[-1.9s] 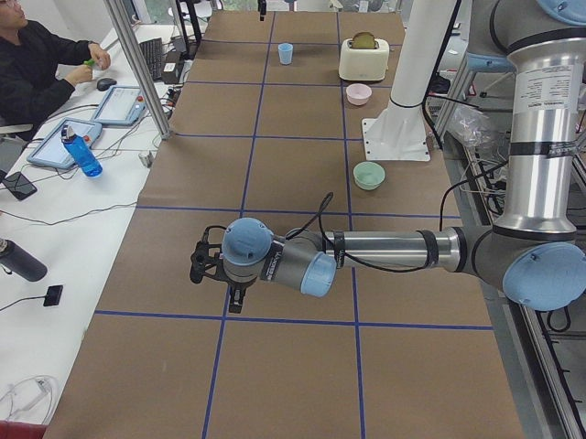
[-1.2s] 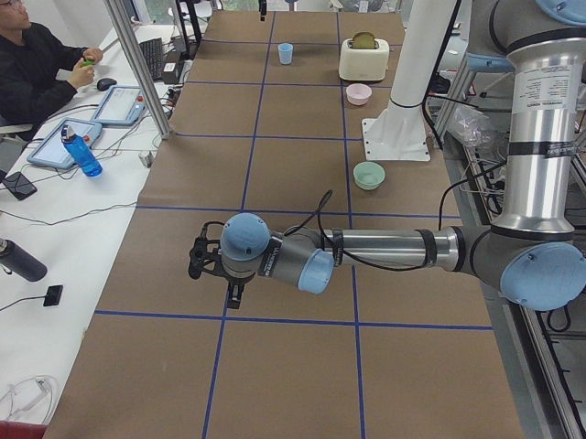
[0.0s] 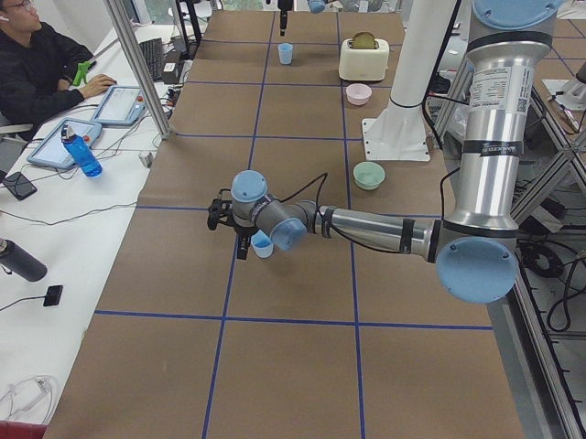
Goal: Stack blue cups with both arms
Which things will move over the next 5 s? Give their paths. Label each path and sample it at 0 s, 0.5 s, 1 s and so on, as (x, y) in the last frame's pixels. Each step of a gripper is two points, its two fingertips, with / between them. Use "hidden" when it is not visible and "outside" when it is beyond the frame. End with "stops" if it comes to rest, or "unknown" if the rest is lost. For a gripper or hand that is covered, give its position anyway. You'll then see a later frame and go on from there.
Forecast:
light blue cup: (264, 245) (264, 245) (264, 245) (264, 245) (264, 245) (264, 245) (264, 245) (265, 243) (266, 236) (266, 191) (273, 153)
light blue cup: (286, 54) (286, 54) (286, 54) (286, 54) (286, 54) (286, 54) (286, 54) (286, 54) (286, 54) (282, 53) (273, 49)
robot's left gripper: (243, 256)/(249, 231) (250, 256)/(256, 232) (252, 258)/(258, 235) (254, 260)/(260, 237) (257, 259)/(263, 236) (257, 258)/(263, 237) (258, 256)/(262, 240) (260, 249)/(261, 248) (261, 242)/(261, 241) (256, 199)/(257, 198) (272, 157)/(272, 157)
robot's right gripper: (281, 38)/(281, 31) (280, 40)/(280, 33) (281, 41)/(281, 34) (282, 42)/(281, 35) (283, 45)/(283, 38) (285, 49)/(284, 42) (286, 50)/(285, 42) (286, 51)/(285, 44) (285, 51)/(285, 50) (283, 51)/(283, 51) (273, 46)/(273, 45)

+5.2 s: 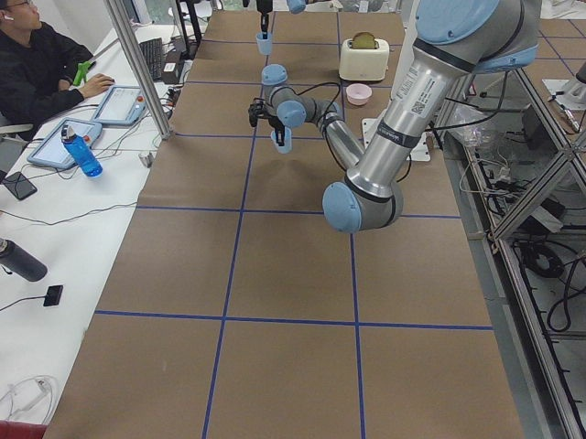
light blue cup: (282, 141) (287, 135) (292, 130) stops
light blue cup: (265, 43) (258, 41) (251, 39) (248, 40) (249, 44) (251, 49) (263, 70) (275, 90) (283, 98) (291, 107) (292, 109)
robot's left gripper: (281, 147)/(281, 147) (295, 135)/(295, 135) (296, 131)/(296, 131) (295, 133)/(295, 132) (295, 133)/(295, 126) (283, 135)/(284, 117) (253, 166)/(260, 146) (238, 206)/(248, 184) (235, 223)/(247, 200) (232, 241)/(245, 216) (223, 261)/(237, 234)
robot's right gripper: (265, 41)/(265, 40) (253, 35)/(253, 35) (248, 34)/(248, 33) (248, 35)/(248, 34) (248, 35)/(248, 35) (253, 46)/(253, 45) (264, 67)/(265, 67) (277, 86)/(277, 85) (288, 98)/(288, 98) (290, 104)/(290, 104) (290, 106)/(290, 105)

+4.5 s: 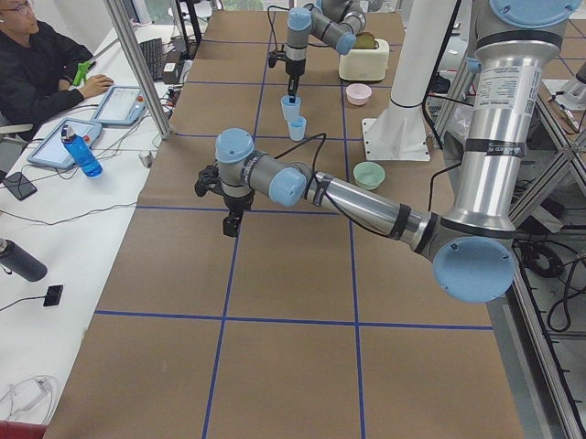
light blue cup: (291, 108) (292, 109) (293, 111) (294, 112) (295, 117) (296, 121) stops
robot's left gripper: (232, 243)/(244, 218) (223, 262)/(237, 234) (220, 268)/(233, 239) (219, 270)/(232, 241) (218, 269)/(231, 241) (218, 270)/(231, 242) (219, 271)/(232, 243) (218, 285)/(233, 256) (213, 305)/(229, 274) (210, 313)/(227, 282) (209, 313)/(226, 281)
robot's right gripper: (290, 105)/(290, 104) (290, 105)/(290, 105) (292, 107)/(292, 106) (294, 107)/(294, 106) (295, 107)/(295, 106) (295, 107)/(295, 105) (288, 100)/(290, 92) (264, 56)/(265, 47) (258, 22)/(257, 13) (259, 17)/(258, 9) (258, 16)/(257, 8)

